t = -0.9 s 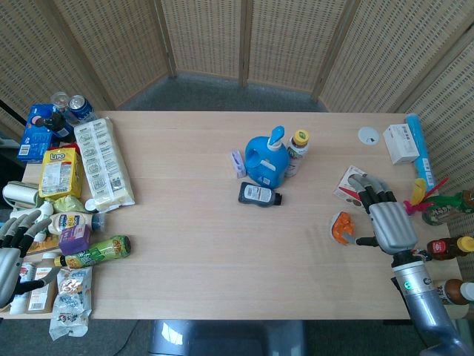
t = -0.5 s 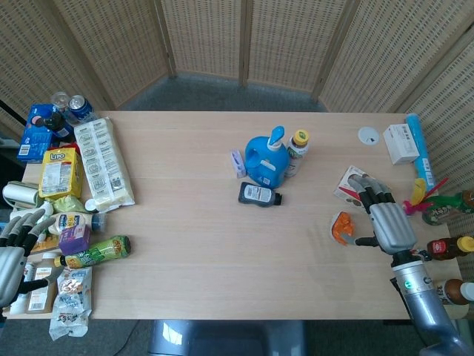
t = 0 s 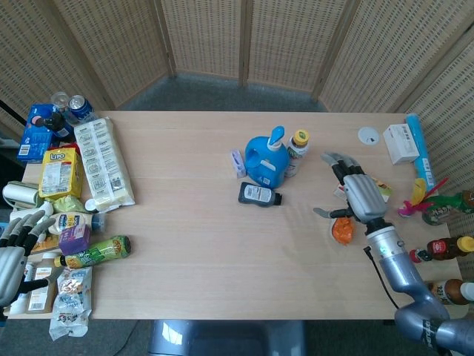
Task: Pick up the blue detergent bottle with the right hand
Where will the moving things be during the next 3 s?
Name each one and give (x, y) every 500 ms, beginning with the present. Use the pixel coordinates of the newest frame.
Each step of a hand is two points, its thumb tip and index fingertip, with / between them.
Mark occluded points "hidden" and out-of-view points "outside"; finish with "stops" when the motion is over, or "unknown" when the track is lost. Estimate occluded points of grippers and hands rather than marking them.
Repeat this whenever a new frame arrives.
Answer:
blue detergent bottle: (267, 159) (267, 159) (266, 159) (262, 163) (258, 169) (265, 169) (272, 168)
left robot hand: (61, 268)/(55, 220) (61, 266)/(53, 219) (61, 264)/(53, 218) (59, 265)/(50, 219) (51, 268)/(39, 222) (49, 269)/(36, 222) (55, 268)/(45, 222)
right robot hand: (313, 209)/(321, 155) (288, 185)/(290, 133) (277, 178)/(280, 125) (263, 180)/(263, 129) (255, 183)/(248, 132) (260, 181)/(257, 148) (261, 180)/(263, 152)

